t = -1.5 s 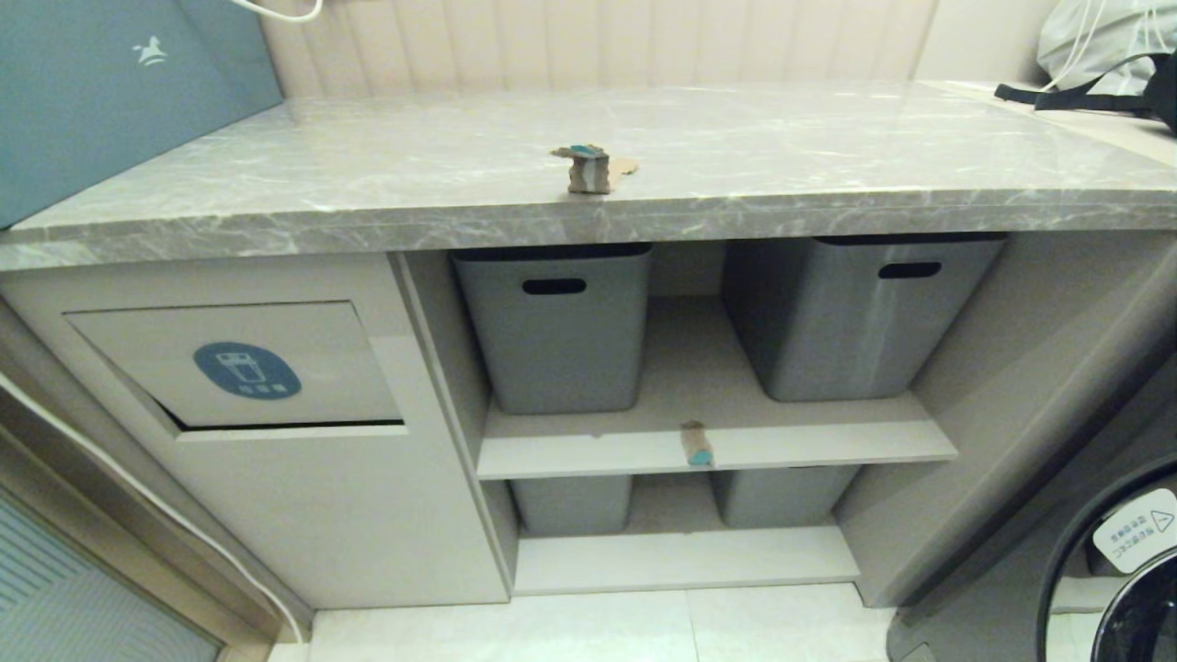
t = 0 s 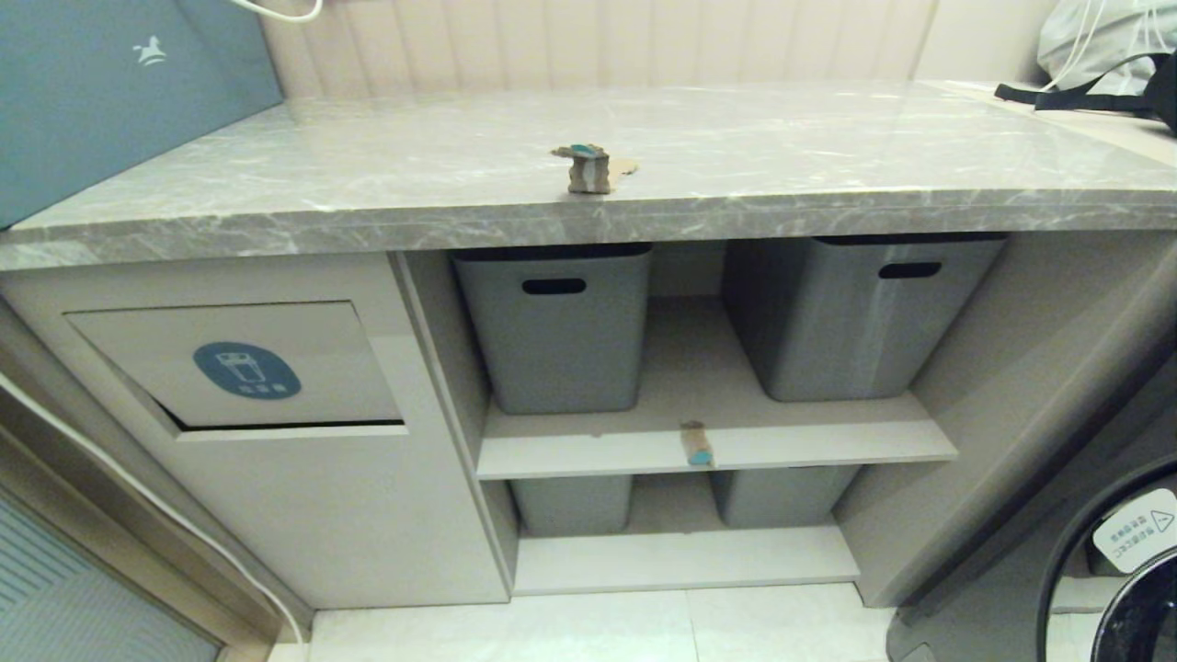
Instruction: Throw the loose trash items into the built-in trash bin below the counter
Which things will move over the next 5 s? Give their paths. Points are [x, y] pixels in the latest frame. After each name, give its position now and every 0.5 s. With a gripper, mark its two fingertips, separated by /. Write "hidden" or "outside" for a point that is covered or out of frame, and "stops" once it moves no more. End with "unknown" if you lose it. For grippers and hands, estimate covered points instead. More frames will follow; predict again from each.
torn cardboard scrap: [590, 167] [590, 167] [590, 167] [590, 167] [590, 167] [590, 167] [590, 167] [590, 167] [590, 166] [593, 154] [486, 168]
left gripper: outside outside outside [449, 156]/[441, 143] [530, 192]/[488, 152] [570, 187]/[510, 135] [601, 200]/[546, 144] [622, 210]/[567, 151] [616, 202]/[579, 162] [604, 178]/[591, 162] [489, 192]/[485, 182]

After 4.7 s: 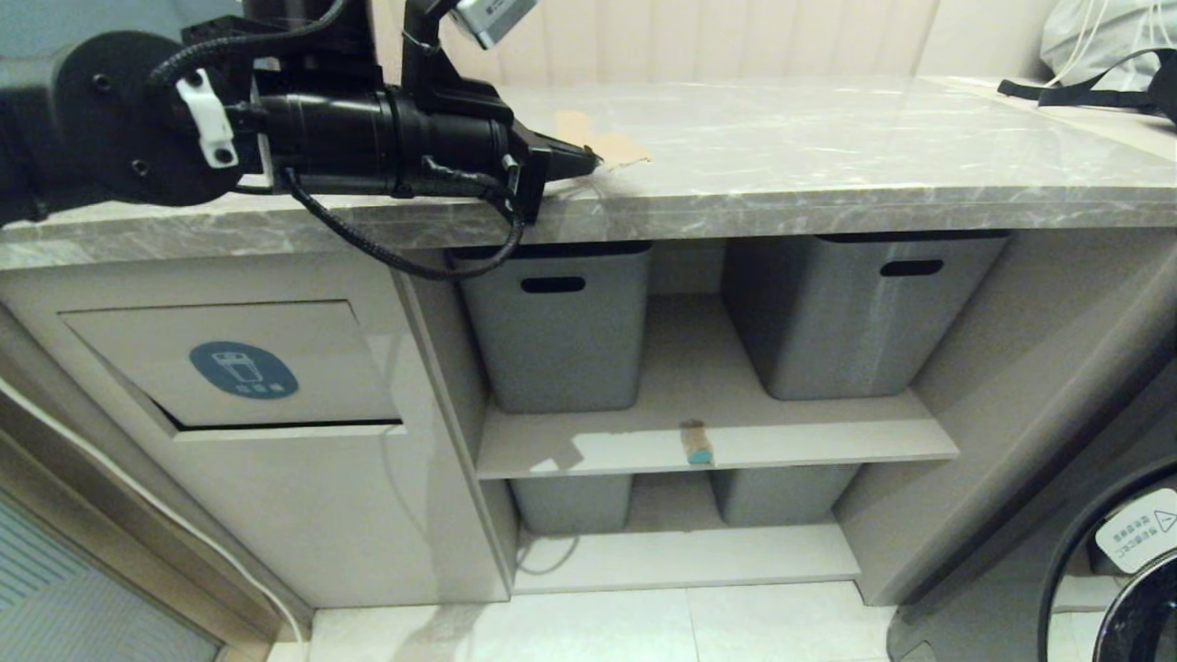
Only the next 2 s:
torn cardboard scrap: [596, 145] [390, 188] [185, 231] [91, 327] [70, 458]
left gripper: [600, 165]/[596, 156] [393, 215]/[388, 205] [186, 264]/[181, 254] [96, 356]/[90, 347] [85, 478]/[77, 469]

